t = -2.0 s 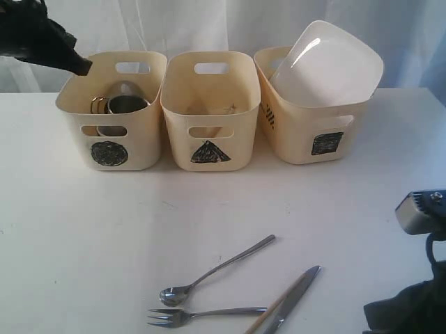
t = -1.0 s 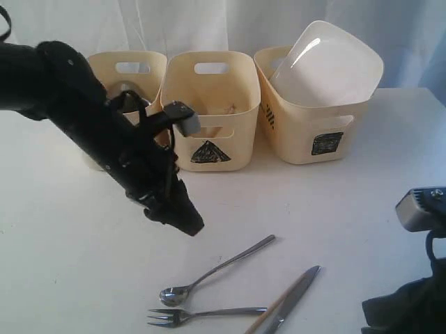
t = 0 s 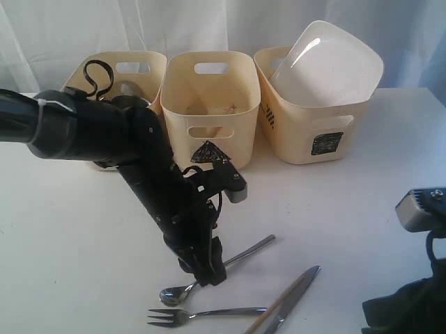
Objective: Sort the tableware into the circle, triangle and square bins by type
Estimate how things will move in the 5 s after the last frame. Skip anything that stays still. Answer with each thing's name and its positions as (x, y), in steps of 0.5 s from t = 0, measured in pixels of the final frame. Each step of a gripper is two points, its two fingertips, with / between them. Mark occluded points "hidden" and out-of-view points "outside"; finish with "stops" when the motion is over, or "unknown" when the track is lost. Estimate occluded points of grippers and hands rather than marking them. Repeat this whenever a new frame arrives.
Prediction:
metal spoon: (217, 270) (217, 270) (217, 274) (223, 234) (229, 138) (208, 44) (213, 46) (218, 74) (220, 127) stops
left gripper: (220, 280)/(204, 280) (208, 284)/(201, 278) (206, 288)/(202, 281) (208, 259)/(203, 250) (216, 186)/(208, 176) (213, 107)/(205, 100) (224, 103)/(215, 97) (220, 105)/(212, 91) (203, 130)/(185, 109) (195, 242)/(140, 249) (208, 301)/(164, 281)

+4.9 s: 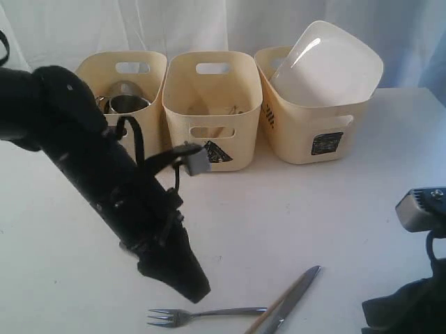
wooden chopstick: (262, 318) (262, 318) (262, 318) (262, 318) (259, 318) (249, 315) (237, 278) (232, 200) (226, 90) (206, 59) (197, 46)
metal fork: (206, 315) (206, 315) (206, 315) (206, 315) (206, 315) (205, 311) (202, 305) stops
left gripper: (203, 296)/(155, 273) (227, 318)/(203, 316) (236, 328)/(218, 329) (240, 333)/(224, 333) (236, 333)/(221, 333) (229, 333)/(219, 333) (224, 308)/(217, 305) (224, 242)/(217, 236) (221, 148)/(213, 139) (214, 108)/(206, 100) (210, 95)/(202, 88)
right gripper: (364, 311)/(363, 333) (363, 309)/(362, 333) (362, 305)/(362, 332) (362, 301)/(362, 330) (362, 301)/(362, 330) (362, 301)/(362, 330) (363, 301)/(363, 330) (363, 301)/(363, 332) (363, 301)/(363, 333) (364, 302)/(363, 333) (365, 305)/(364, 333)

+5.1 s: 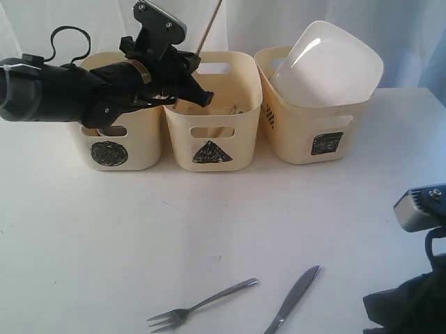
wooden chopstick: (199, 49) (204, 104) (206, 126) (206, 126) (206, 126) (206, 126) (206, 126) (206, 126) hidden (206, 126) (206, 126)
metal fork: (202, 305) (202, 305) (202, 305) (202, 305) (202, 305) (202, 305) (202, 305) (194, 298) (221, 186) (203, 46) (213, 95)
left gripper: (210, 100)/(202, 93) (203, 72)/(189, 52) (190, 141)/(179, 129) (194, 244)/(177, 243) (201, 287)/(183, 287) (206, 295)/(193, 293) (211, 303)/(202, 299) (210, 303)/(203, 296) (226, 213)/(219, 205) (217, 96)/(210, 89) (224, 102)/(219, 64)

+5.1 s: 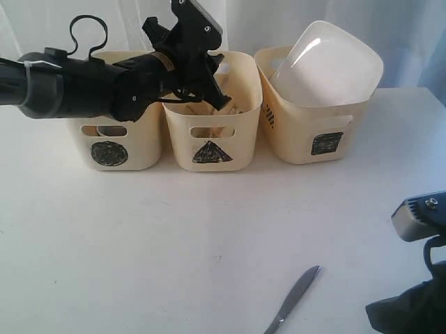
left gripper: (225, 104)/(220, 59) (232, 95)/(224, 52) (233, 212)/(217, 207) (268, 275)/(249, 288) (289, 313)/(266, 322) (298, 331)/(272, 332) (298, 333)/(273, 333) (303, 333)/(280, 333) (324, 333)/(300, 333) (324, 333)/(302, 333) (312, 333)/(297, 333)
right gripper: (368, 315)/(367, 333) (368, 315)/(367, 333) (368, 315)/(367, 333) (369, 263)/(364, 299) (387, 235)/(393, 265) (407, 227)/(437, 247) (411, 226)/(445, 244) stops

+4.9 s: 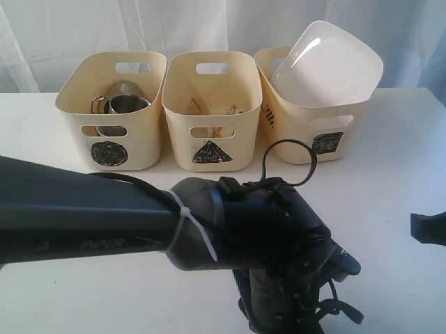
metal table knife: hidden hidden hidden (261, 273) (247, 169) (223, 57) (215, 65) (224, 113) (217, 118) (212, 121) (212, 121)
left gripper: (314, 333)/(296, 333) (307, 333)/(298, 333) (306, 333)/(299, 333) (302, 318)/(295, 318) (282, 236)/(274, 232) (246, 119)/(239, 112) (233, 75)/(225, 62) (240, 76)/(227, 52) outside outside outside
right gripper: (412, 225)/(445, 244) (411, 225)/(445, 244) (410, 225)/(445, 244) (410, 225)/(445, 244) (410, 225)/(445, 244) (410, 225)/(445, 244) (410, 225)/(445, 244) (401, 220)/(429, 246) (375, 208)/(387, 252) (355, 199)/(354, 256) (359, 209)/(360, 272)

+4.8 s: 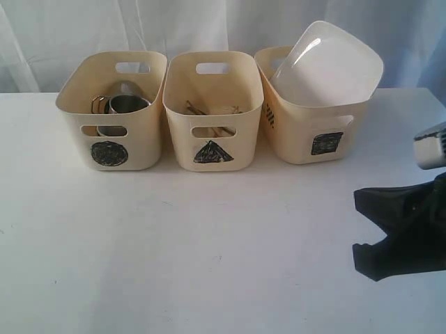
right gripper: (355, 200)/(355, 257) (363, 223)/(369, 296) outside outside outside outside outside outside outside outside outside

